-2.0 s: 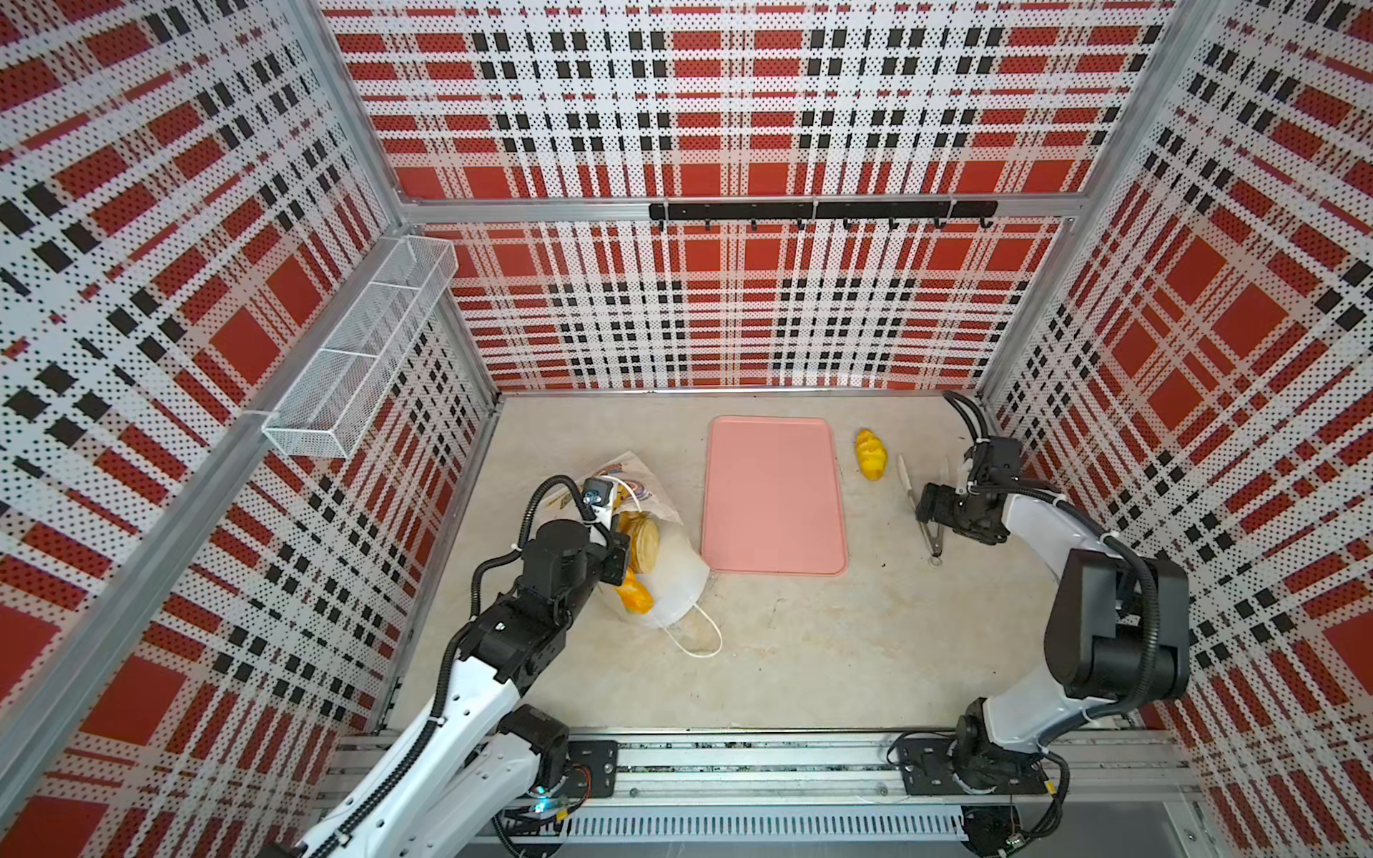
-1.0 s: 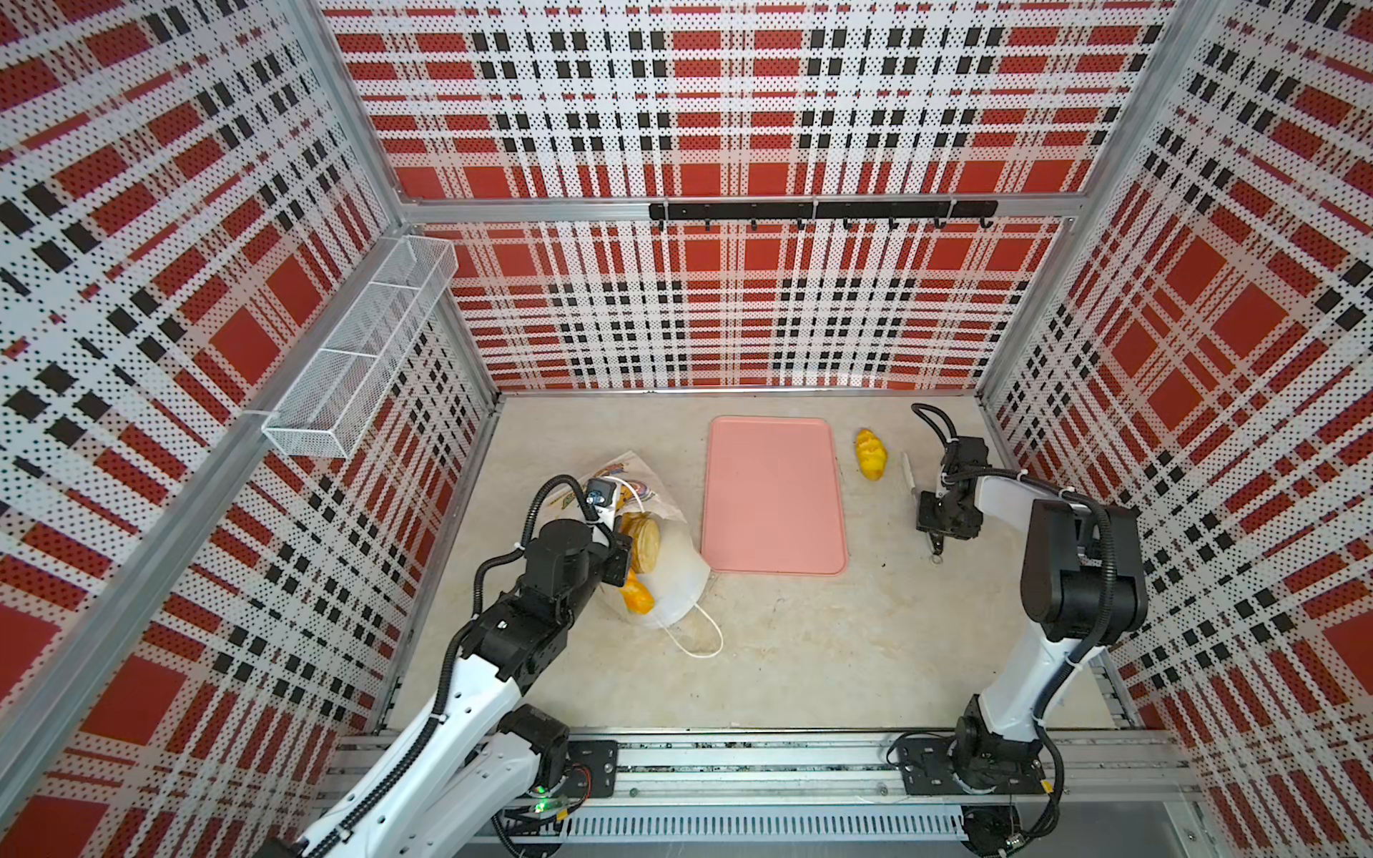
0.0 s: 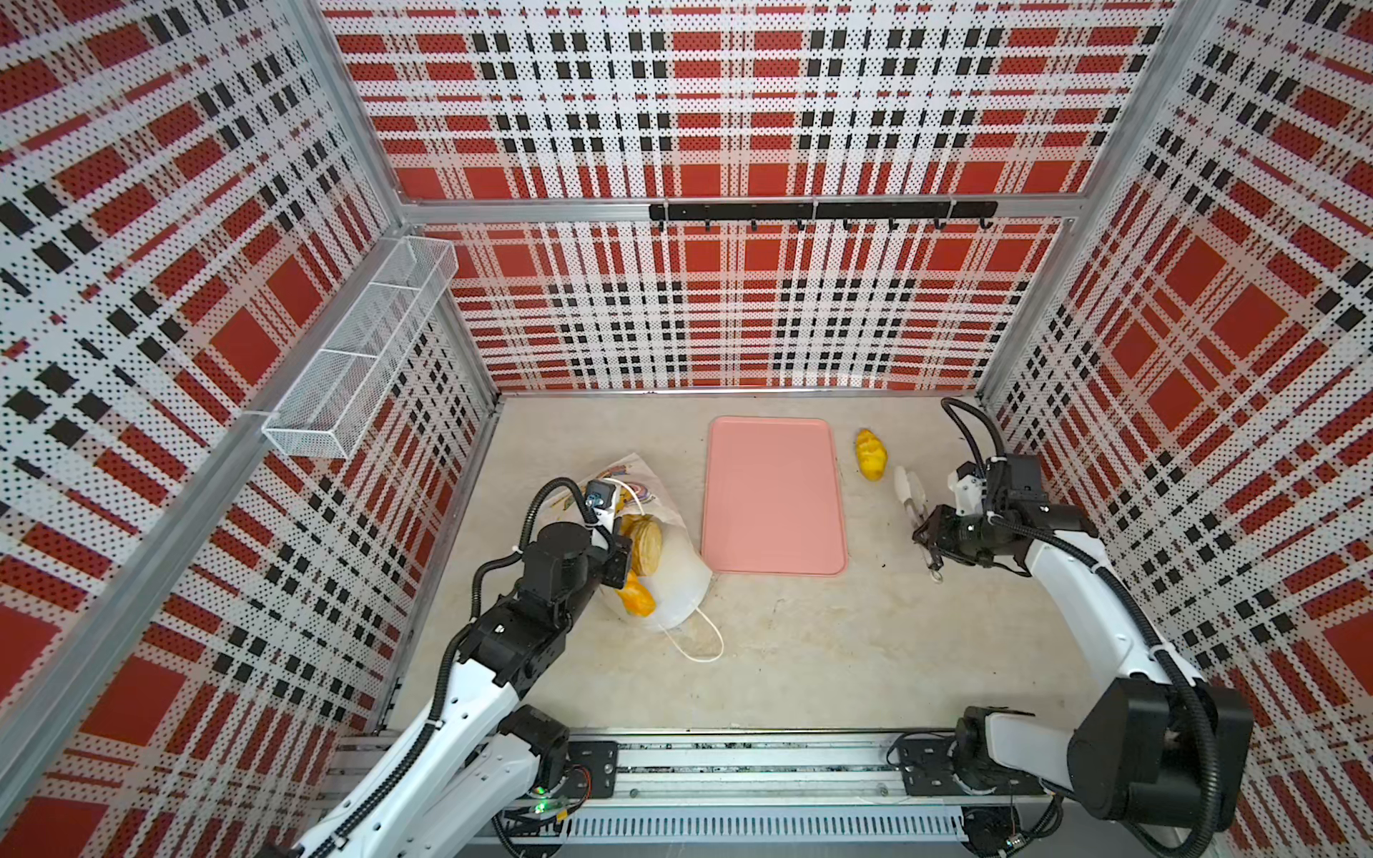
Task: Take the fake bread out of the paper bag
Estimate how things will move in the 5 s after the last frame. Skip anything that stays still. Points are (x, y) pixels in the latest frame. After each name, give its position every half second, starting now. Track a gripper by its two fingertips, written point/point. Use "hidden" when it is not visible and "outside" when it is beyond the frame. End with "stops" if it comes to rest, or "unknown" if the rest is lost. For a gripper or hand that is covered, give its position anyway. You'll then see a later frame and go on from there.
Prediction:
metal tongs with white tips: (920, 519) (913, 529) (886, 530) (781, 591) (722, 591) (690, 569) (673, 560) (672, 560) (673, 562) (719, 534) (776, 498)
round brown bun: (648, 545) (648, 545) (648, 545) (651, 542) (648, 543) (644, 544) (644, 543) (642, 543) (635, 532) (669, 500) (714, 462)
robot's right gripper: (914, 536)/(928, 542) (913, 539)/(928, 545) (892, 540)/(900, 543) (801, 610)/(808, 609) (728, 602)/(737, 600) (687, 576)/(704, 573) (684, 579)/(707, 575) (685, 582)/(694, 581) (684, 587)/(695, 584) (720, 608)/(729, 603) (784, 549)/(792, 546)

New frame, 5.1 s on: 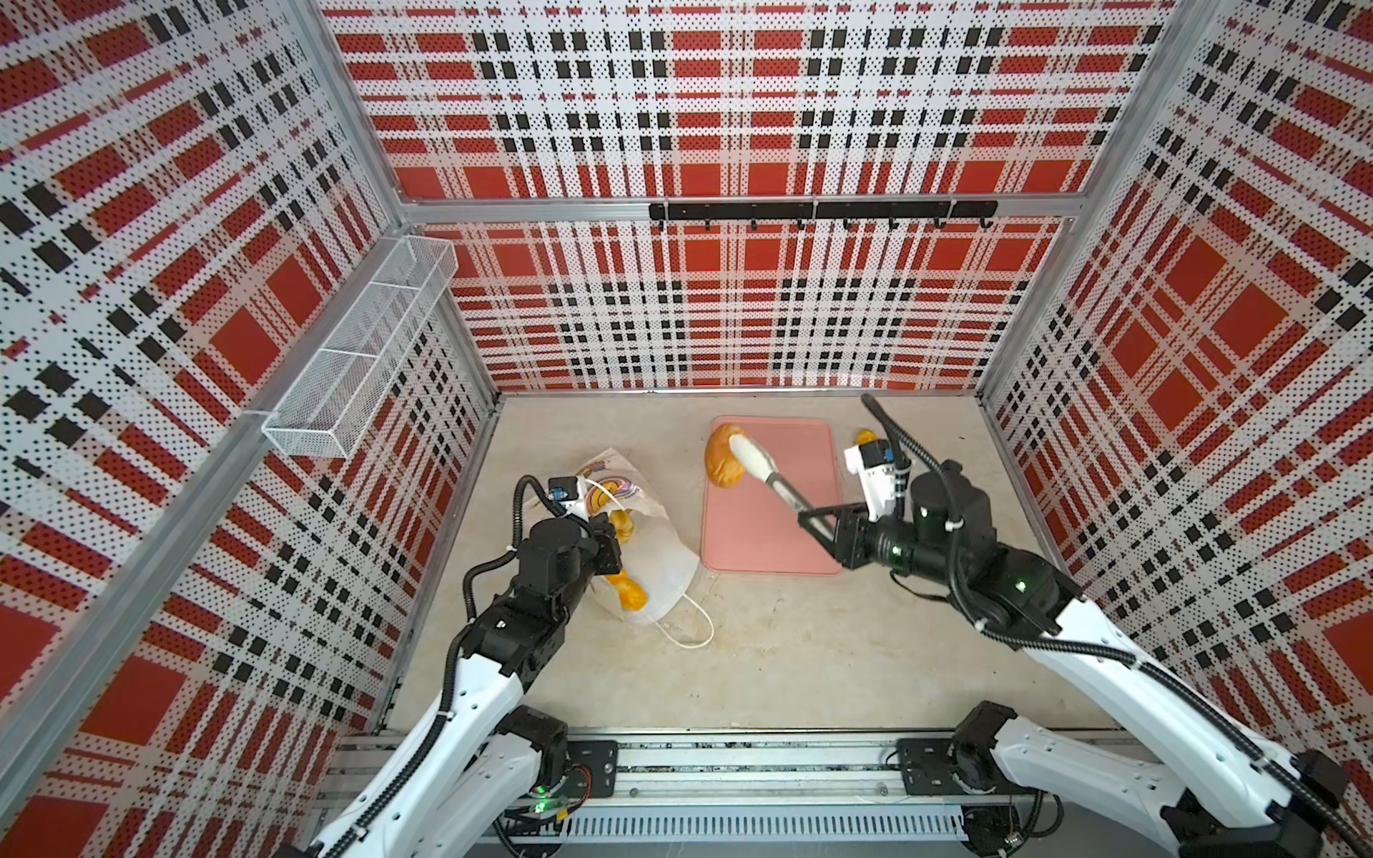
metal tongs with white tips: (787, 491) (793, 485) (804, 478) (822, 485) (828, 487) (755, 574) (709, 588) (682, 584) (675, 587) (677, 589) (706, 600)
round brown bun: (723, 455) (744, 459) (762, 459) stops
twisted yellow bread stick: (614, 568) (614, 568) (614, 568) (616, 568) (616, 568) (619, 568) (620, 568) (620, 568) (619, 571) (621, 577) (647, 586)
robot's right gripper: (799, 519)/(807, 517) (799, 489)/(807, 491) (804, 488)/(815, 491) (822, 494)/(840, 502) (828, 499)/(840, 505) (776, 597)/(786, 597) (727, 604)/(739, 603) (699, 592)/(713, 587) (696, 598)/(710, 592) (700, 598)/(707, 594) (729, 606)/(737, 602)

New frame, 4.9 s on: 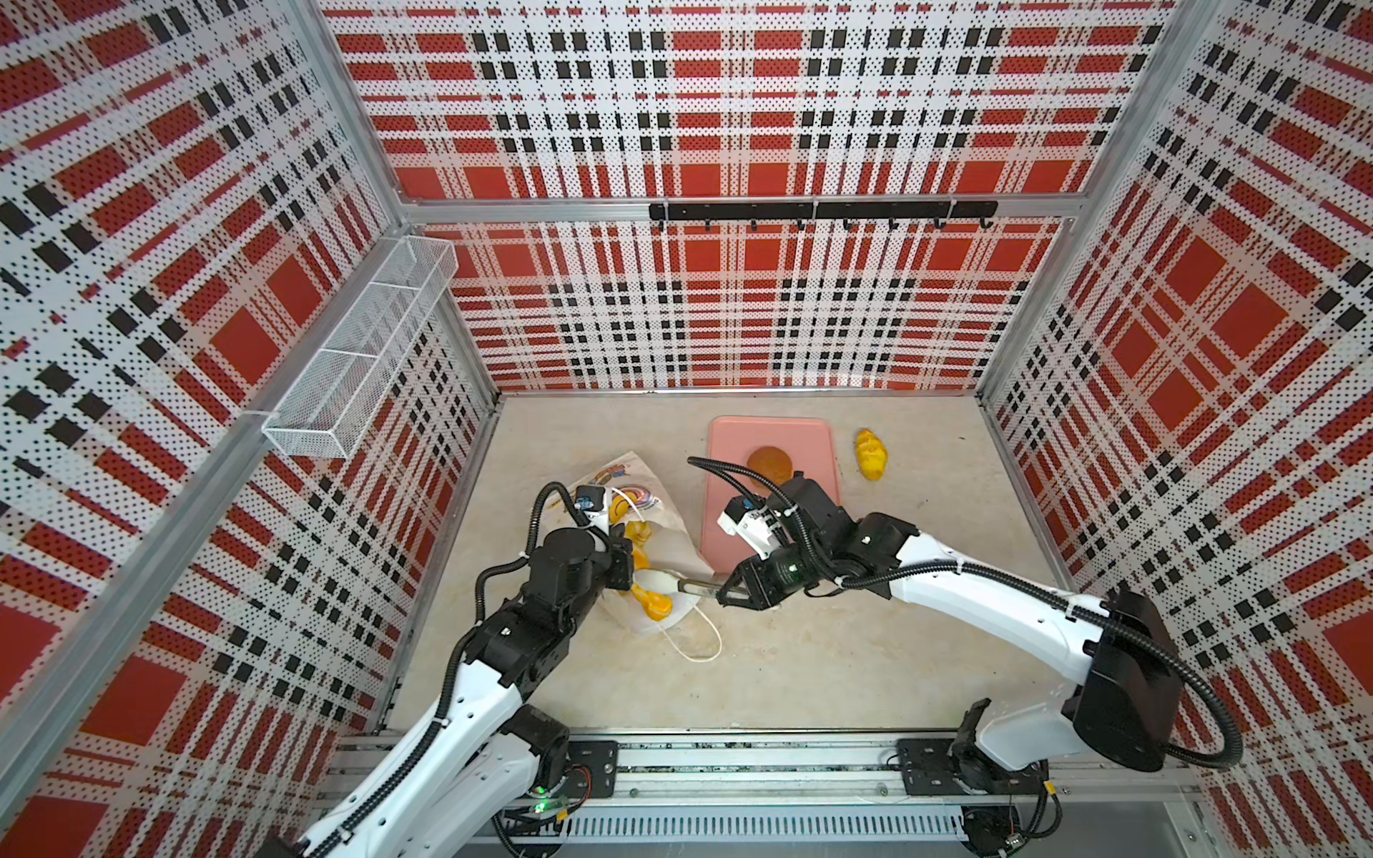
metal tongs with white tips: (693, 588) (740, 635) (766, 617) (799, 524) (844, 487) (847, 493) (849, 492) (828, 508) (785, 542) (706, 604) (677, 578)
twisted yellow bread stick: (637, 577) (675, 609) (696, 575) (742, 479) (804, 456) (812, 471) stops
robot's right gripper: (720, 600)/(727, 596) (756, 645)/(763, 639) (816, 664)/(824, 659) (833, 489)/(842, 490) (853, 497)/(862, 499) (856, 502)/(865, 505) (857, 500)/(873, 505) (870, 493)/(884, 497) (810, 567)/(822, 567) (734, 620)/(747, 618) (686, 590)/(698, 595)

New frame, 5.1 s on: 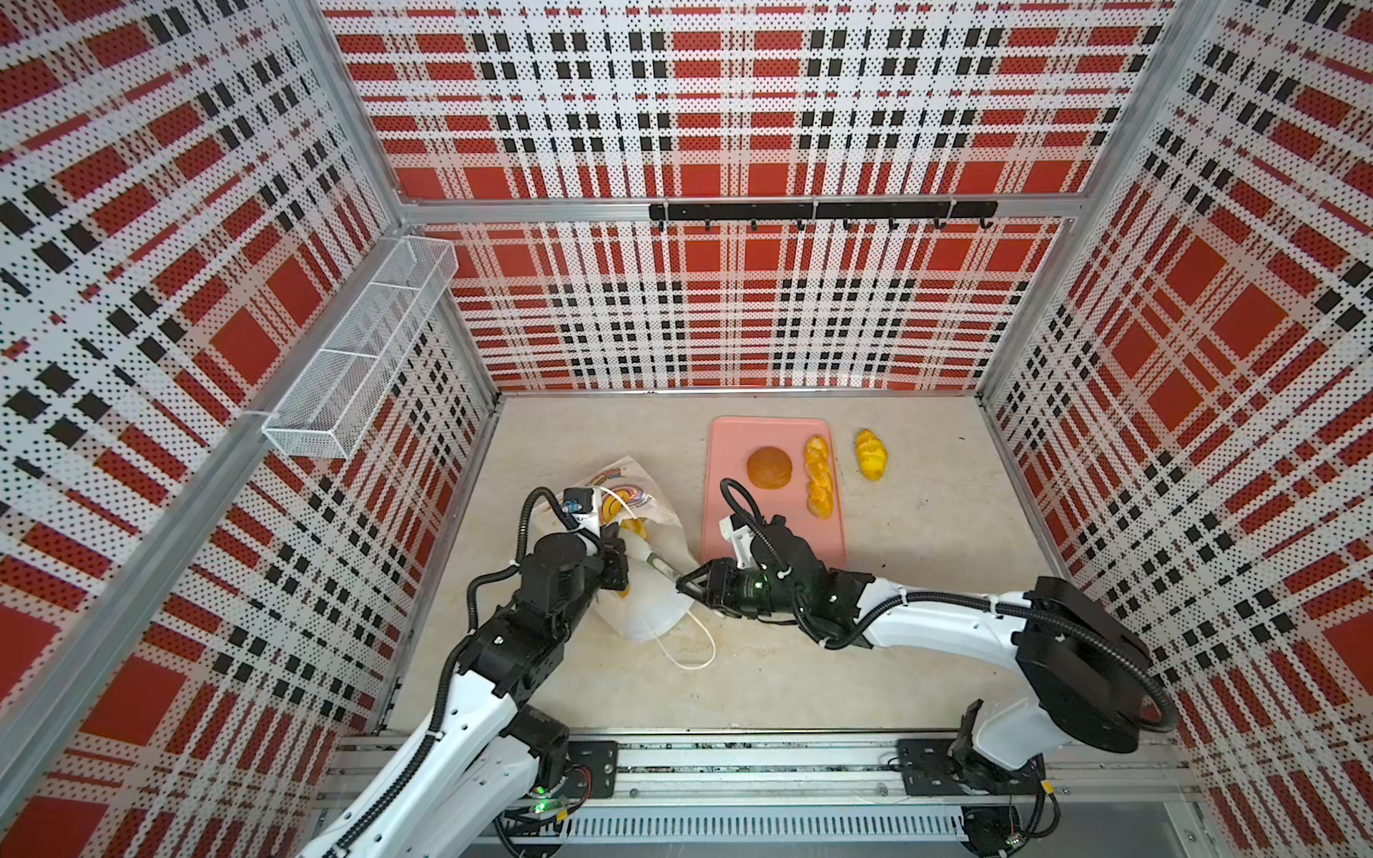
metal tongs with white tips: (669, 571) (654, 564) (650, 560) (684, 594) (766, 616) (824, 573) (820, 551) (812, 529) (807, 522) (803, 522) (752, 598)
ring-shaped yellow bread: (624, 534) (624, 534) (618, 536) (631, 570) (704, 590) (785, 556) (787, 547) (780, 520) stops
robot's right gripper: (679, 585)/(690, 590) (663, 577)/(673, 584) (660, 573)/(666, 576) (706, 609)/(712, 609) (793, 632)/(801, 628) (834, 582)/(845, 581) (825, 557)/(835, 556) (813, 536)/(823, 535) (811, 530)/(827, 529) (817, 526)/(833, 524) (786, 623)/(797, 614)

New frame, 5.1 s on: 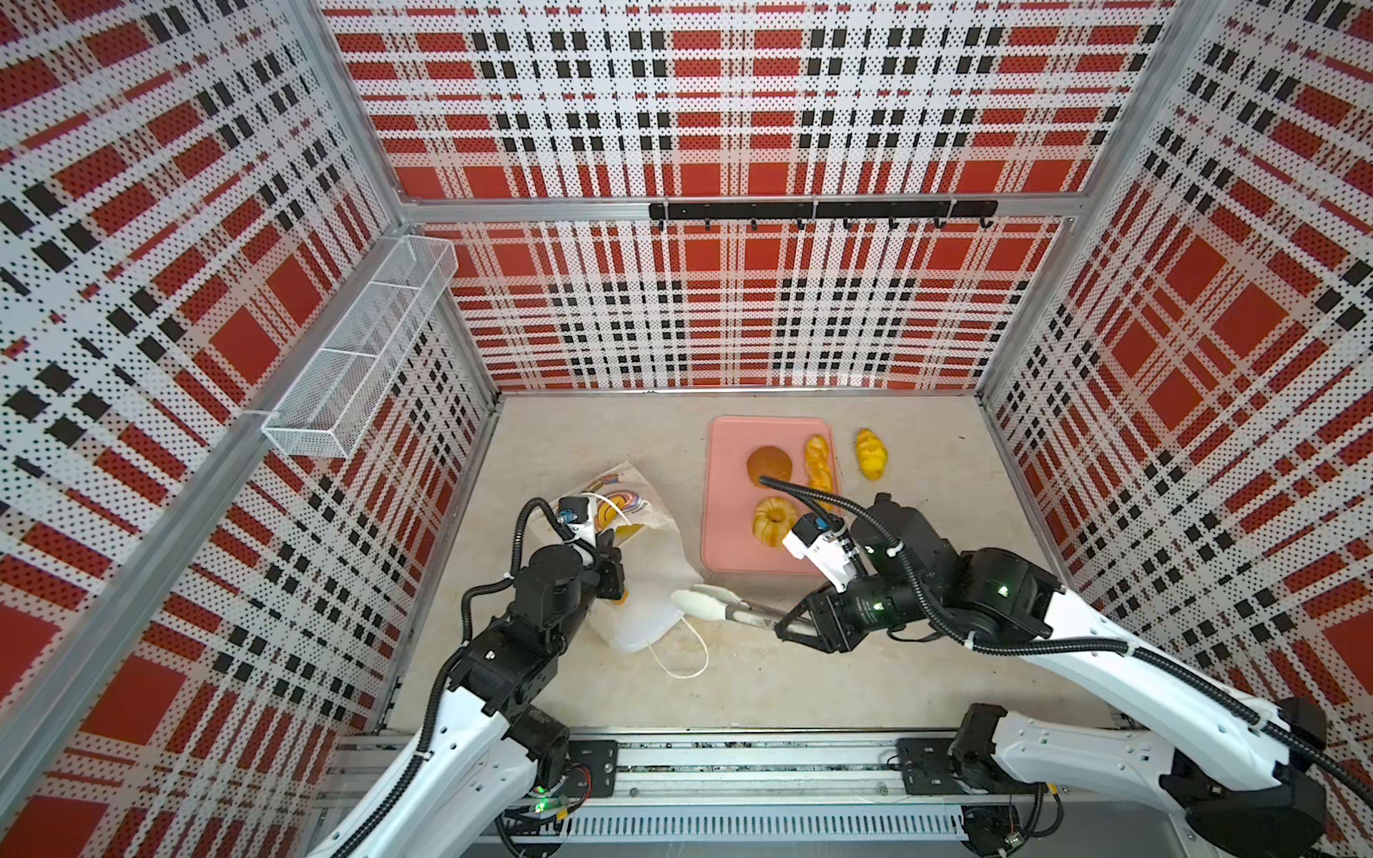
white paper bag: (629, 558) (629, 556) (629, 553) (628, 553) (627, 553) (626, 552) (618, 549) (595, 543) (573, 536) (589, 548) (611, 558)
metal tongs with white tips: (742, 613) (697, 598) (669, 588) (654, 590) (649, 598) (680, 624) (712, 635) (732, 622) (751, 609) (779, 517) (775, 495)
long baguette loaf: (596, 564) hidden hidden hidden hidden (613, 593) (641, 592) (656, 569) (672, 547) (731, 461) (747, 453)
robot's left gripper: (610, 533)/(610, 533) (613, 534)/(614, 534) (615, 533)/(616, 533) (616, 533)/(616, 533) (617, 534)/(617, 534) (602, 532)/(602, 532) (593, 530)/(593, 530) (563, 519)/(564, 519) (551, 520)/(551, 520) (566, 527)/(567, 527) (587, 540)/(588, 540)
robot's right gripper: (777, 631)/(789, 623) (719, 613)/(731, 607) (688, 601)/(702, 594) (669, 606)/(683, 600) (667, 610)/(675, 607) (705, 646)/(713, 641) (734, 652)/(743, 646) (741, 652)/(749, 647) (780, 627)/(787, 624) (781, 532)/(788, 536) (779, 504)/(785, 510)

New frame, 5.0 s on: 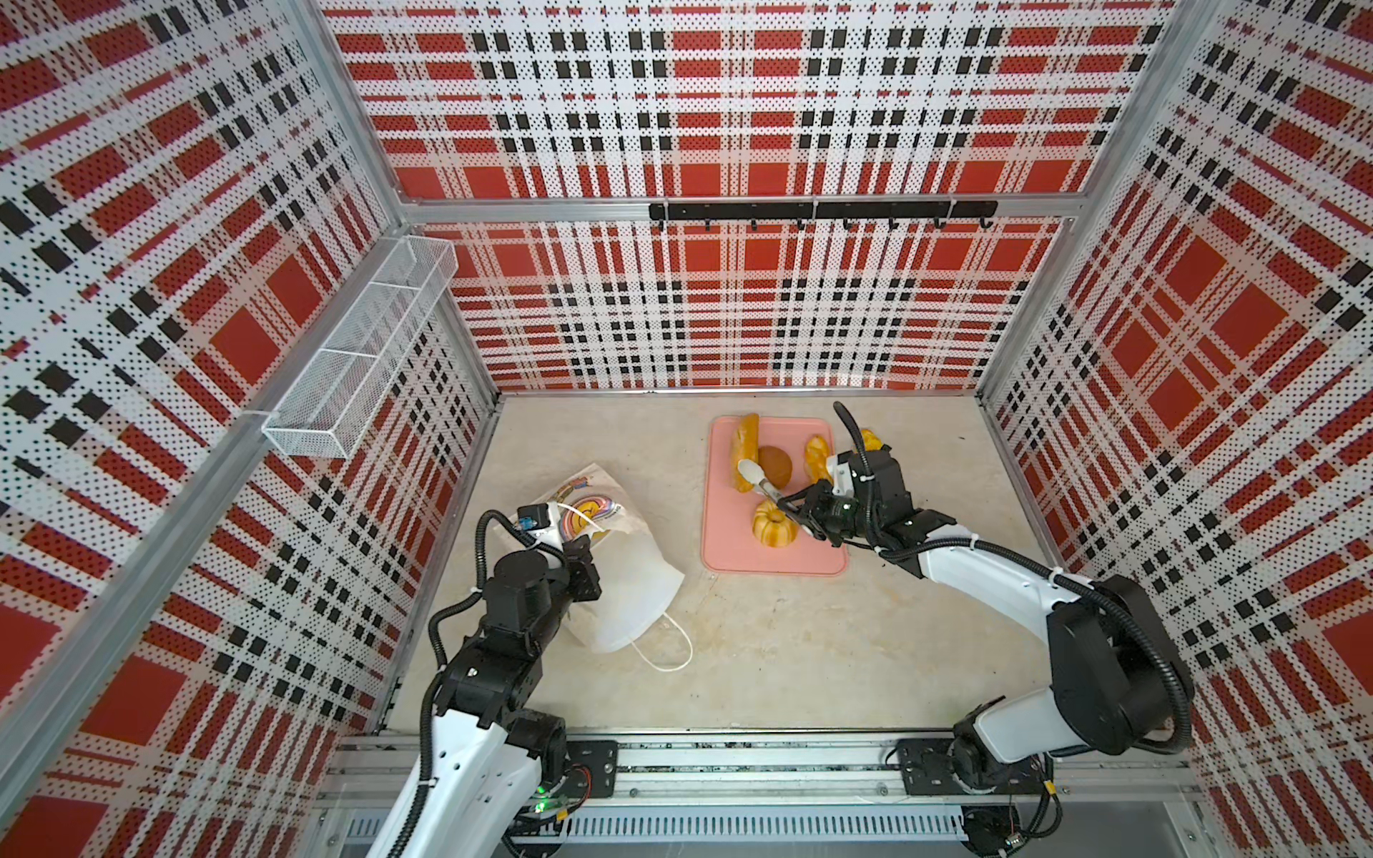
metal tongs with white tips: (775, 495) (765, 496) (764, 506) (767, 509) (754, 550) (759, 581) (759, 581) (758, 583) (800, 563) (870, 530) (902, 538)
robot's right gripper: (779, 504)/(785, 510) (765, 498)/(769, 505) (767, 510)/(771, 517) (775, 511)/(786, 524) (785, 500)/(801, 512) (765, 521)/(787, 525) (777, 593)/(798, 590) (774, 606)/(789, 603) (780, 606)/(783, 606) (860, 555)/(864, 555) (915, 581)/(918, 582)

